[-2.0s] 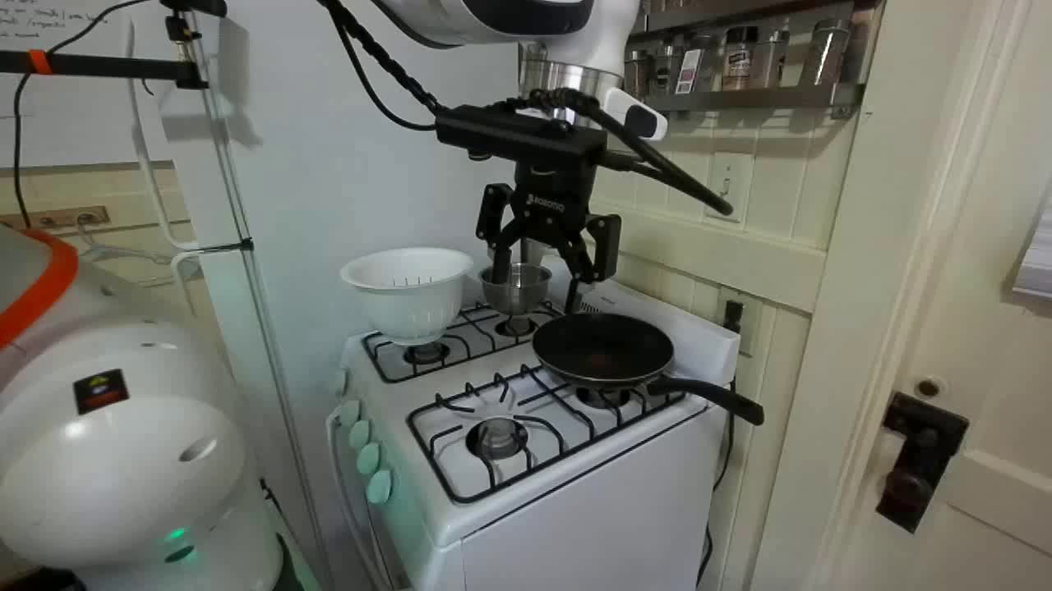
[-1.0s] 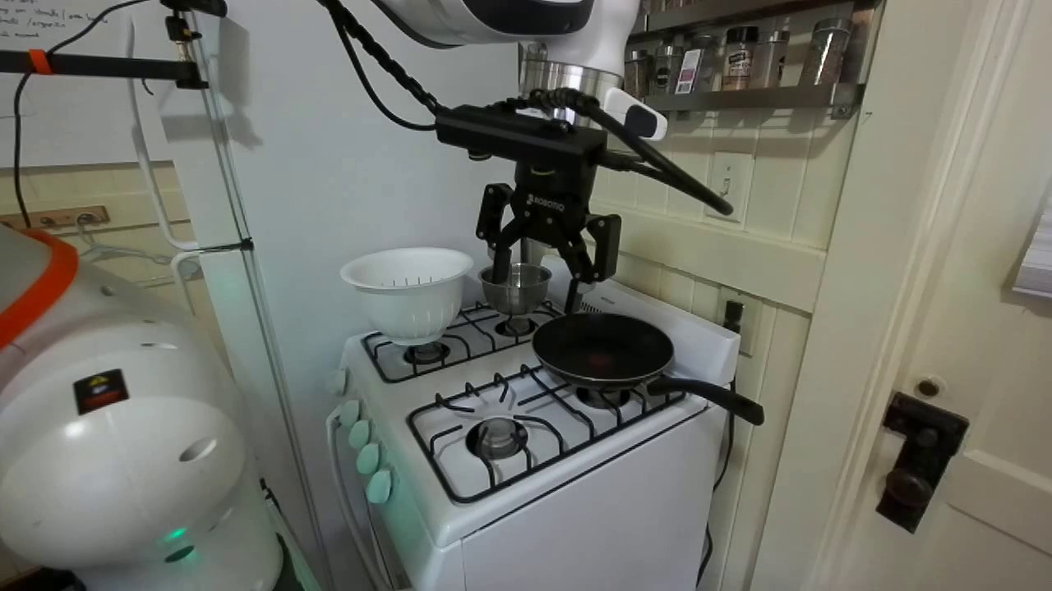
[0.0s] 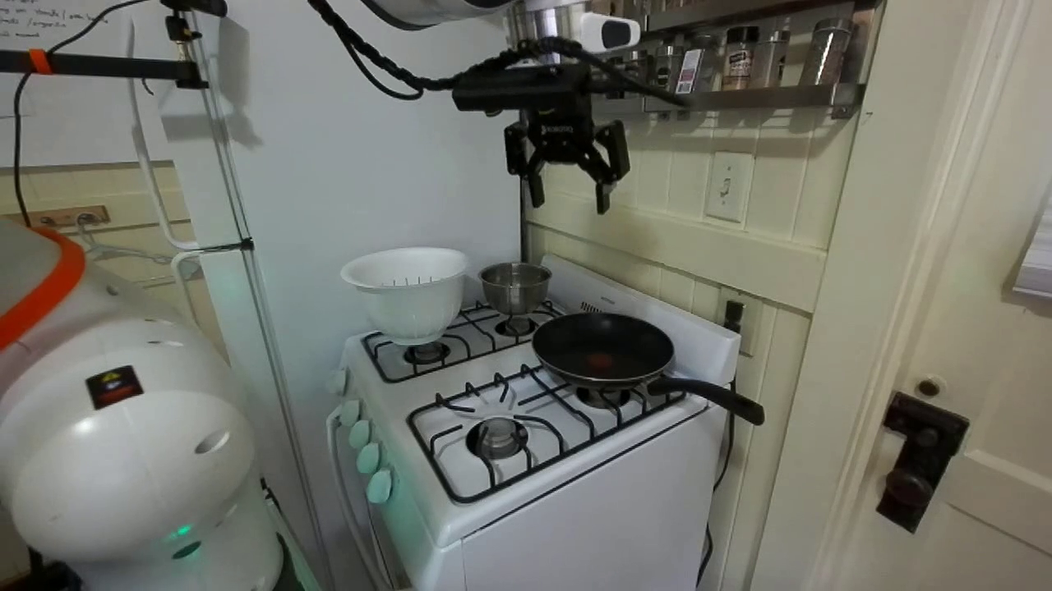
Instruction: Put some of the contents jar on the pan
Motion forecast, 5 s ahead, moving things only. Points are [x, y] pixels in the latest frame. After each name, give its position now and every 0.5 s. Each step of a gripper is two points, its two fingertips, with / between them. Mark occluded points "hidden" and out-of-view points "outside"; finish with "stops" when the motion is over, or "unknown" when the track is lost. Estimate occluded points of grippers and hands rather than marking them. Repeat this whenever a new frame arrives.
gripper: [602, 212]/[541, 207] [653, 93]/[599, 99] [687, 45]/[633, 54] [692, 6]/[638, 17] outside outside outside outside outside outside [727, 5]/[700, 9]

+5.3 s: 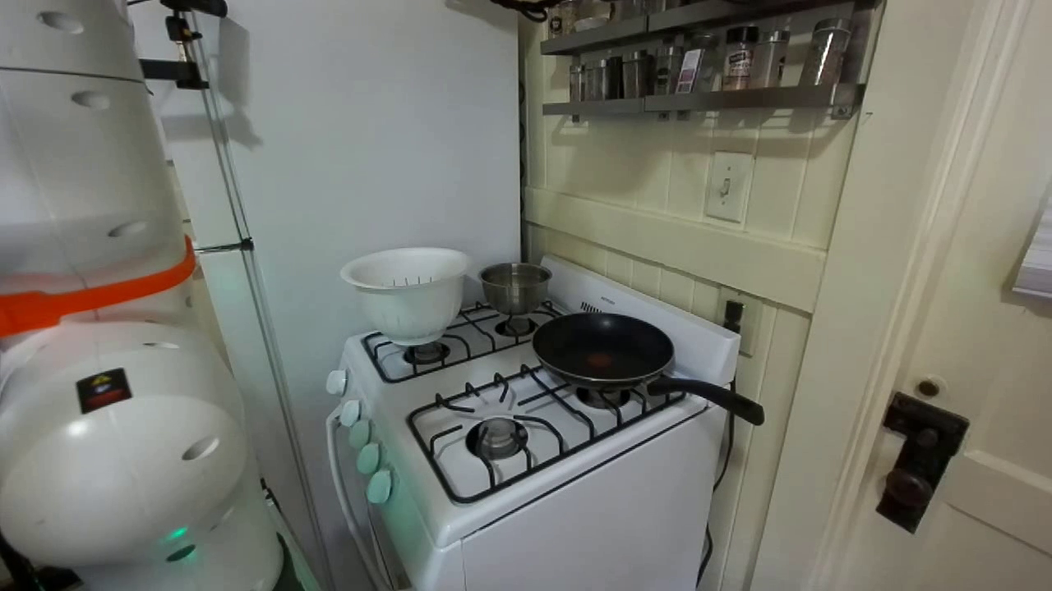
small spice jar: hidden hidden hidden hidden hidden hidden hidden [613, 108] [604, 187] [590, 242] [572, 247]
gripper: outside/[699, 2] outside outside outside outside outside [627, 11]/[600, 12] [621, 115]/[596, 112] [605, 219]/[582, 213] [598, 274]/[575, 266] [570, 267]/[549, 261]

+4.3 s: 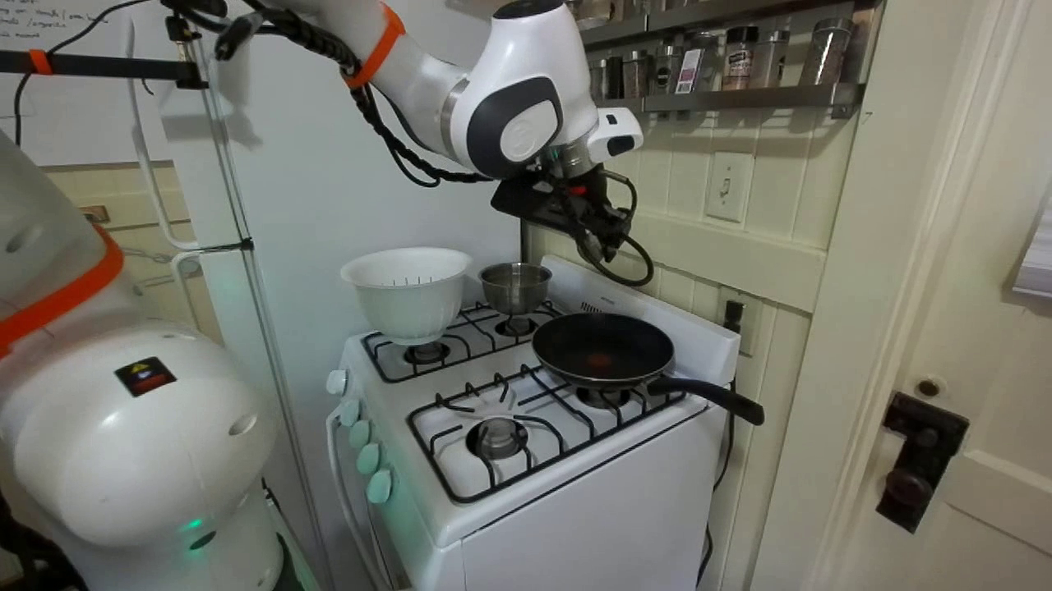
small spice jar: [598, 240] [580, 245] [562, 250] [579, 252] [580, 256] [573, 254] [584, 243] [606, 228] [622, 160] [631, 90] [645, 31]
gripper: [607, 258]/[584, 250] [580, 272]/[558, 265] [561, 264]/[542, 258] [582, 262]/[565, 257] [577, 265]/[561, 261] [563, 262]/[548, 258] [572, 265]/[558, 262] [607, 249]/[590, 247] [623, 174]/[604, 175] [638, 101]/[616, 103] [649, 48]/[625, 52]

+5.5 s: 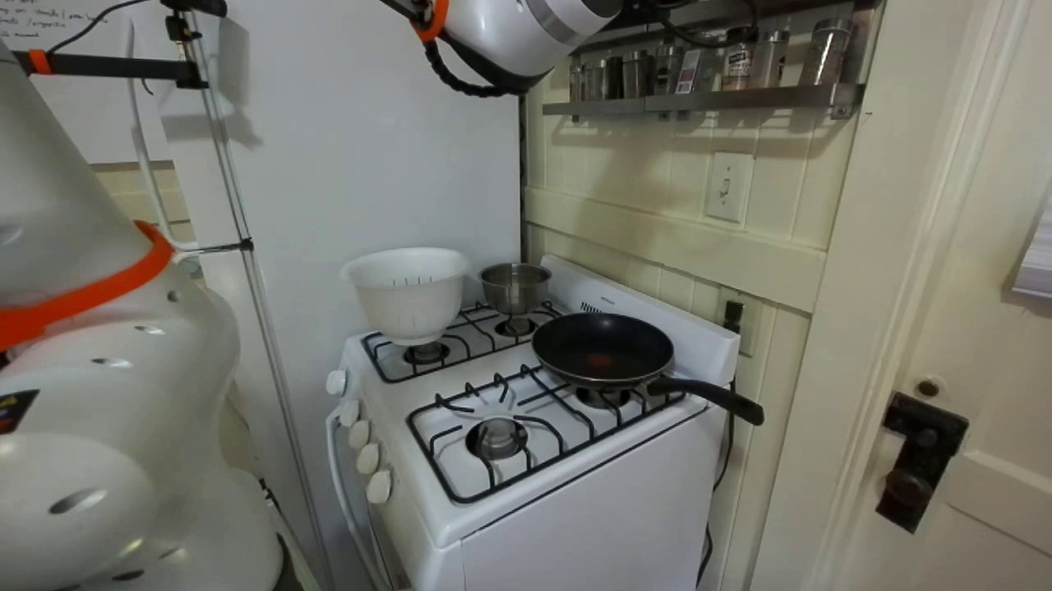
gripper: outside outside/[657, 3] outside outside outside outside outside outside outside outside outside

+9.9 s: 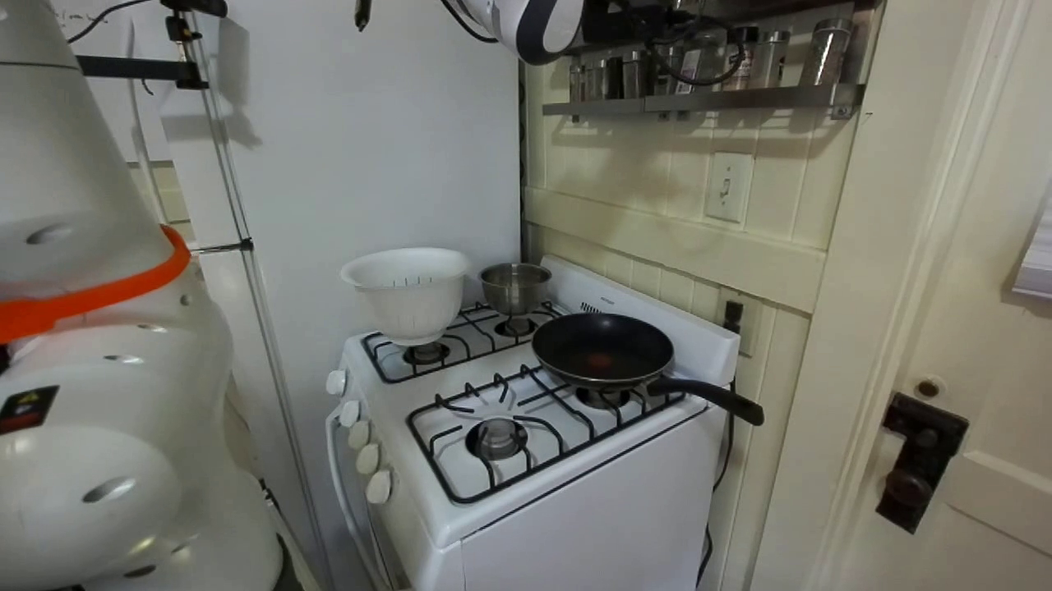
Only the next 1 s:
gripper: outside outside outside/[623, 2]

